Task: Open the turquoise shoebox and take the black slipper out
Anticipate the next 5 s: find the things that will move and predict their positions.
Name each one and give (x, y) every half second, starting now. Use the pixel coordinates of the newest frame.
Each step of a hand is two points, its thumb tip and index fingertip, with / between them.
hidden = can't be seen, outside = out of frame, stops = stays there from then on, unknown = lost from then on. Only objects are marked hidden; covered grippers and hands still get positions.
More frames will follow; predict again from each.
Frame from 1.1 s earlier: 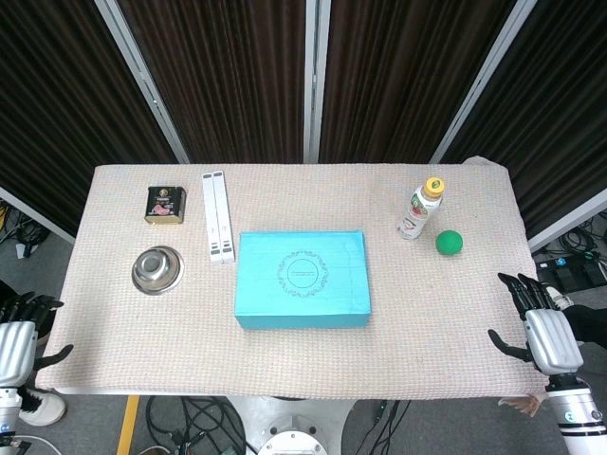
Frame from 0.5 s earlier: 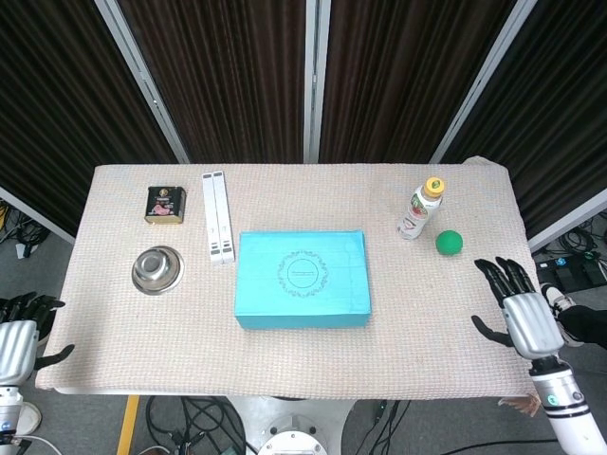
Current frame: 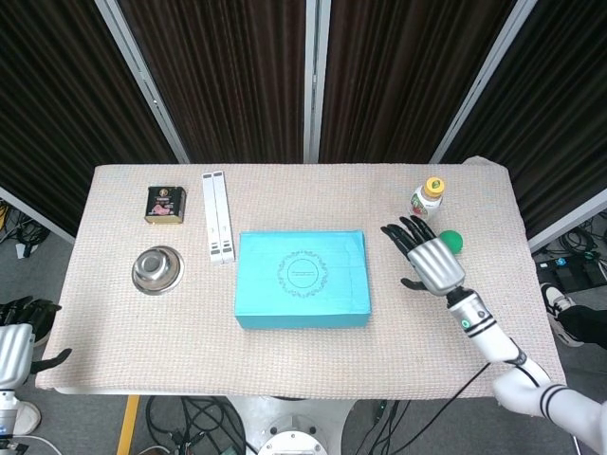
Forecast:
turquoise shoebox: (303, 279) (303, 279) (292, 279) (293, 274) (289, 259) (289, 243) (287, 230) (289, 236) stops
black slipper: hidden hidden hidden hidden (292, 271) (293, 269) (293, 269) (292, 268) (292, 268) (293, 263) (296, 250)
right robot hand: (401, 280)/(381, 227) (362, 274)/(339, 227) (359, 273)/(338, 246) (364, 260)/(342, 231) (356, 233)/(343, 199) (343, 212)/(357, 176) (327, 192)/(356, 138) (320, 243)/(319, 182) (311, 287)/(276, 243) (305, 282)/(278, 247) (305, 264)/(288, 228)

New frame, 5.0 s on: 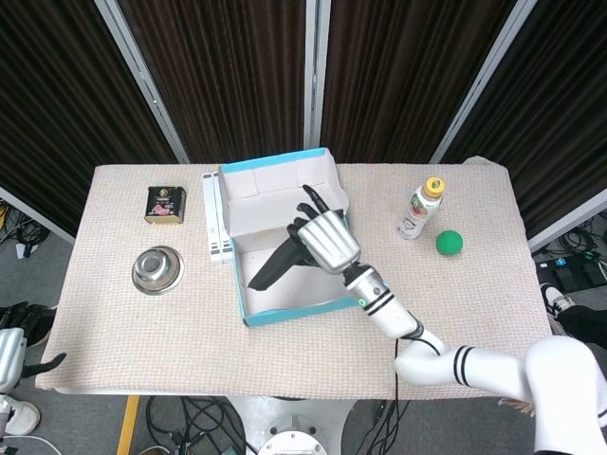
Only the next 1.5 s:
black slipper: (296, 250) (391, 269) (412, 298) (396, 298)
left robot hand: (65, 354)/(55, 310) (72, 351)/(63, 308) stops
right robot hand: (305, 264)/(288, 228) (409, 283)/(391, 244) (421, 307)/(405, 276) (428, 302)/(414, 257)

